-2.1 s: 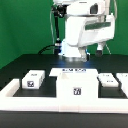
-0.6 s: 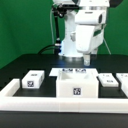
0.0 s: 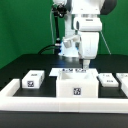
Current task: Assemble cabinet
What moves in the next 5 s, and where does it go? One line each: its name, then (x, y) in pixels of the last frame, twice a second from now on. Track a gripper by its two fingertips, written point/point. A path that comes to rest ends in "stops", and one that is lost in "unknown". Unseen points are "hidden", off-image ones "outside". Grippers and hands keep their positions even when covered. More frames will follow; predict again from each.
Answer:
white cabinet body: (77, 85) (77, 85) (77, 85) (77, 85) (77, 85) (78, 86) (90, 89) (99, 90) (104, 90) (109, 90) (109, 90)
gripper: (85, 69)/(82, 64) (83, 74)/(81, 68) (83, 81)/(82, 74) (82, 78)/(82, 77) (82, 78)/(82, 78) (83, 78)/(83, 78) (94, 81)/(94, 81) (108, 82)/(108, 82) (111, 82)/(110, 82) (112, 85)/(108, 79) (112, 86)/(107, 79)

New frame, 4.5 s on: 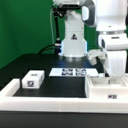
white cabinet door panel: (126, 80) (126, 80) (126, 80) (126, 80) (126, 80) (126, 80) (126, 80) (126, 79) (124, 77) (118, 72) (113, 69)
gripper: (112, 85)/(108, 79) (112, 86)/(107, 79) (113, 77)/(109, 71) (125, 65)/(120, 61) (126, 67)/(121, 62) outside/(126, 71) outside/(125, 76) (127, 79)/(126, 77) (125, 73)/(125, 73) (116, 68)/(115, 67) (112, 68)/(112, 67)

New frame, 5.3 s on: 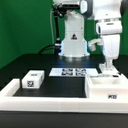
white cabinet door panel: (109, 69) (109, 69) (111, 71) (112, 72) (112, 72) (112, 73) (112, 73) (111, 73) (114, 76) (115, 78) (116, 79)
gripper: (109, 67)/(109, 67) (110, 68)/(109, 67) (111, 69)/(111, 69) (112, 70)/(112, 70) (112, 70)/(112, 70) (112, 71)/(111, 70) (112, 71)/(112, 71) (112, 71)/(111, 71) (113, 74)/(113, 74) (118, 79)/(118, 78) (118, 80)/(118, 79)

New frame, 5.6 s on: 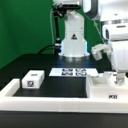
white cabinet door panel: (108, 80) (108, 80) (108, 80) (108, 80) (108, 80) (108, 80) (108, 80) (108, 80) (105, 77) (100, 73) (95, 69)
gripper: (120, 83)/(116, 76) (122, 74)/(118, 69) (122, 72)/(118, 67) (116, 63)/(113, 60) (111, 64)/(109, 61) (109, 72)/(106, 68) (109, 79)/(107, 74) (109, 79)/(108, 75) (108, 77)/(108, 77) (103, 73)/(102, 73) (94, 66)/(94, 65)

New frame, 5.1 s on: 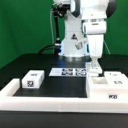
white cabinet door panel: (94, 68) (92, 68) (84, 70) (88, 69) (94, 67) (96, 66) (95, 67) (94, 68) (93, 68) (94, 69) (96, 70)
gripper: (94, 66)/(94, 65) (93, 65)/(93, 65) (86, 67)/(86, 67) (84, 70)/(84, 69) (93, 64)/(93, 64) (96, 64)/(95, 64) (96, 65)/(96, 64) (98, 65)/(98, 64) (93, 66)/(93, 66) (93, 67)/(93, 66) (96, 68)/(96, 67)

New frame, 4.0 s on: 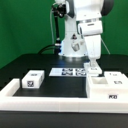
white cabinet door panel: (93, 68) (94, 69) (96, 70) (96, 71) (96, 71) (97, 74) (98, 76) (100, 79) (100, 81) stops
gripper: (93, 66)/(93, 66) (93, 67)/(93, 66) (96, 68)/(96, 67) (96, 69)/(95, 68) (97, 69)/(96, 68) (97, 72)/(96, 71) (97, 73)/(97, 73) (101, 78)/(101, 77) (101, 80)/(101, 79) (102, 81)/(101, 78) (103, 69)/(100, 64)

